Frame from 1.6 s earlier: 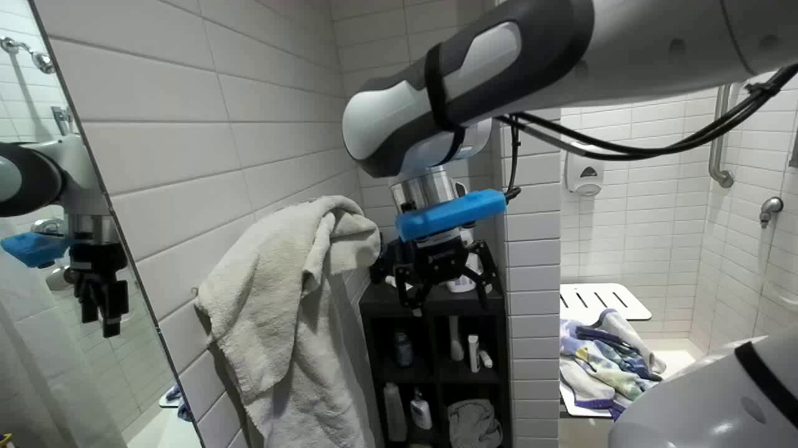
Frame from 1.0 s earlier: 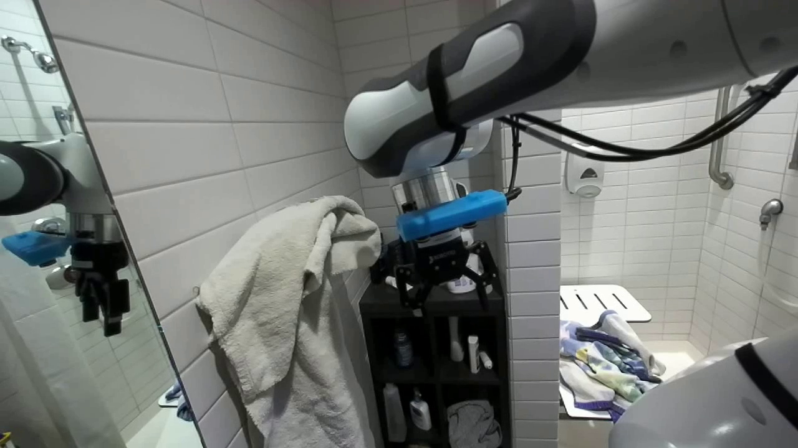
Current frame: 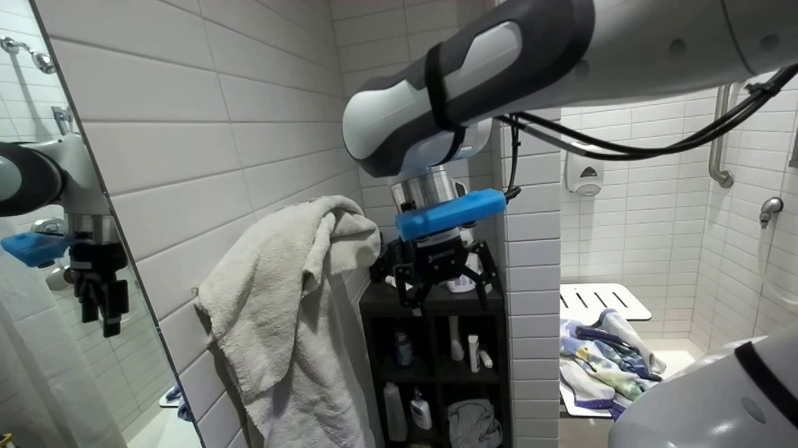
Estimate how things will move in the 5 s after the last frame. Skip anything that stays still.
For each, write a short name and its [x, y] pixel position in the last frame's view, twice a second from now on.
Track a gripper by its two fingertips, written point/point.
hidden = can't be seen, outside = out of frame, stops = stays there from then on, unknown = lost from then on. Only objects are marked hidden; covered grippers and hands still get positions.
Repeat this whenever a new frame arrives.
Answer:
gripper: [482, 310]/[430, 328] [482, 310]/[430, 328] [482, 310]/[430, 328] [482, 310]/[430, 328] [482, 310]/[430, 328] [480, 310]/[428, 329] [452, 301]/[402, 319] [424, 272]/[375, 282] [423, 272]/[374, 282] [398, 255]/[351, 264] [382, 221]/[337, 226]

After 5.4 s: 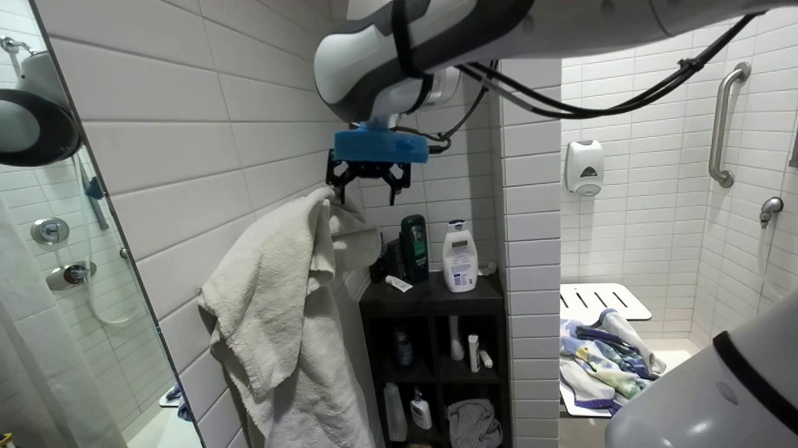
white towel: [293, 319] [293, 319] [293, 319] [293, 319] [293, 319] [288, 327] [288, 327] [320, 316] [352, 306] [389, 292] [426, 278]
gripper: [389, 204]/[345, 203] [381, 185]/[338, 176] [358, 182]/[316, 163] [348, 199]/[305, 177] [348, 219]/[308, 196] [341, 226]/[324, 217] [337, 218]/[334, 217] [354, 172]/[351, 170] [407, 132]/[404, 131] [501, 100]/[498, 100] [591, 77]/[587, 78]

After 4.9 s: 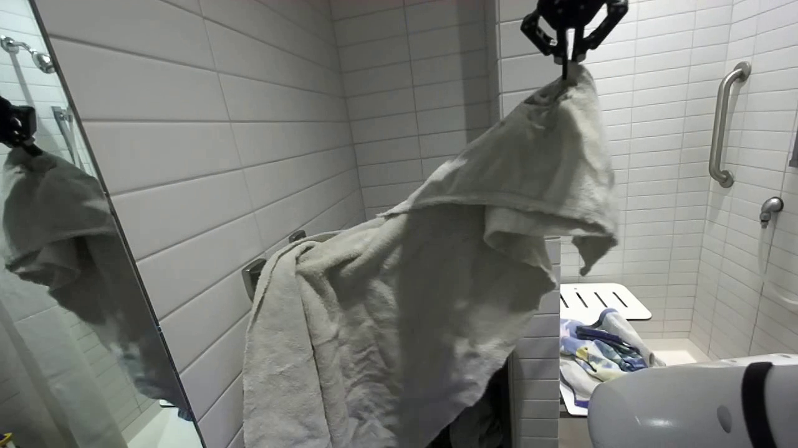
white towel: [418, 280] [453, 272] [546, 286] [645, 255] [667, 255] [628, 279] [698, 261] [666, 261] [634, 261] [606, 262] [624, 276]
gripper: [570, 81]/[566, 82] [615, 79]/[611, 80] [655, 63]/[651, 64] [674, 55]/[669, 57] [670, 63]/[666, 64] [695, 69]/[691, 71] [729, 74]/[725, 74] [692, 82]/[689, 82] [639, 66]/[637, 65] [636, 66]/[634, 65] [646, 104]/[644, 103]

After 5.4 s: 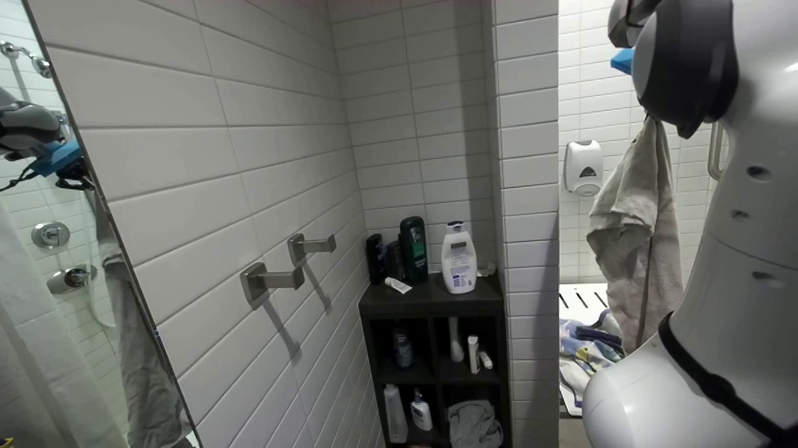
white towel: [638, 286] [639, 294] [641, 300] [639, 302] [633, 308] [634, 313] [636, 317] [619, 305] [605, 326] [601, 347] [601, 348]
gripper: [651, 126]/[649, 125] [658, 142]/[656, 141] [654, 162]/[652, 161] [652, 163]/[650, 162] [641, 172]/[639, 171] [647, 199]/[645, 198] [644, 184]/[642, 184] [609, 145]/[608, 144] [614, 147]/[606, 142] [619, 151]/[607, 143] [633, 164]/[610, 152]

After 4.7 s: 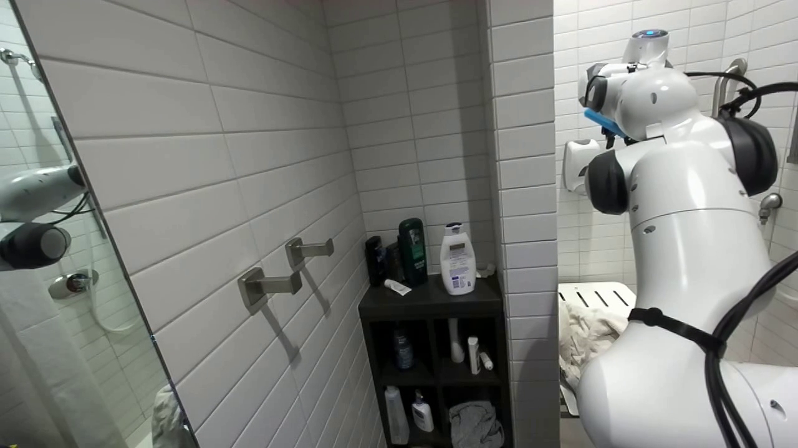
gripper: [628, 158]/[611, 147] [633, 169]/[609, 158] [651, 174]/[624, 165] [669, 186]/[638, 177] [689, 224]/[651, 214] [694, 267]/[653, 253] [693, 299]/[649, 282] [685, 294]/[643, 279] [671, 293]/[633, 283] [669, 307]/[630, 298] [667, 339]/[626, 330]

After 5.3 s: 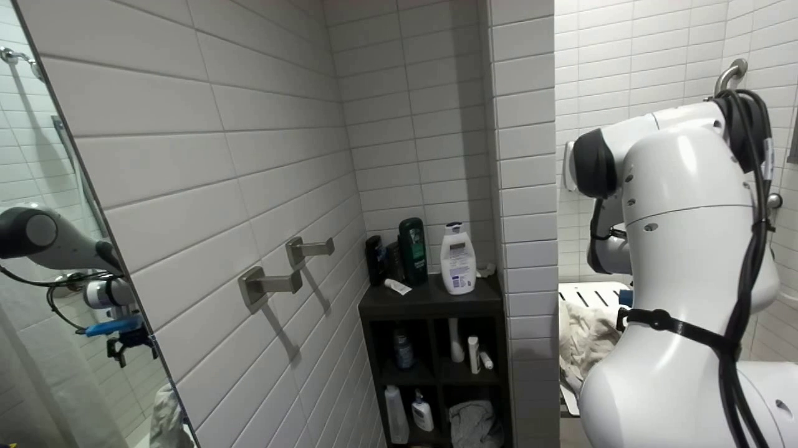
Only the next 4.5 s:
gripper: [672, 357]/[631, 348] [665, 372]/[625, 363] [659, 380]/[619, 372] [652, 380]/[614, 374] [647, 390]/[611, 386] [644, 398]/[609, 395] [639, 408]/[605, 403] [636, 410]/[602, 403] [634, 412]/[601, 402] [626, 413]/[596, 400]

